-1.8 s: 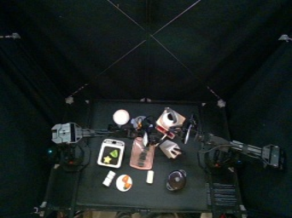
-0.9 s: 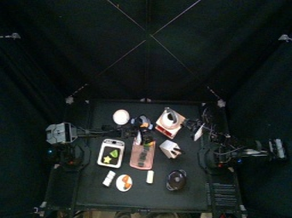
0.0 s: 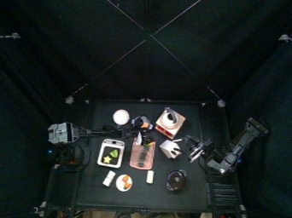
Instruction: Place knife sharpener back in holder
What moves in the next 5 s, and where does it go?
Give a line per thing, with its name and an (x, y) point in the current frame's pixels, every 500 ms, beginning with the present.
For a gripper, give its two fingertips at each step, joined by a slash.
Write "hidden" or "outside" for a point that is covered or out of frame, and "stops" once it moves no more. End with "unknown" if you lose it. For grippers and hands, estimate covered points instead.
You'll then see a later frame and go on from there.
knife sharpener rod with black handle: (181, 139) (184, 145) (185, 146) (185, 146) (184, 146) (183, 145) (179, 144) (177, 143) (177, 142) (176, 142) (174, 142)
white knife block: (170, 149) (170, 149) (170, 149) (170, 149) (169, 148) (168, 148) (164, 145) stops
left gripper: (154, 142)/(155, 134) (154, 142)/(155, 134) (155, 143)/(155, 135) (155, 143)/(156, 135) (155, 143)/(156, 135) (155, 143)/(156, 135) (156, 142)/(157, 135) (157, 141)/(158, 134) (159, 140)/(160, 135) stops
right gripper: (184, 140)/(184, 137) (187, 146)/(188, 143) (188, 148)/(189, 145) (188, 148)/(188, 145) (186, 147)/(187, 145) (185, 147)/(186, 144) (182, 146)/(182, 143) (180, 145)/(181, 142) (179, 144)/(180, 142) (178, 144)/(178, 141) (177, 143)/(177, 141)

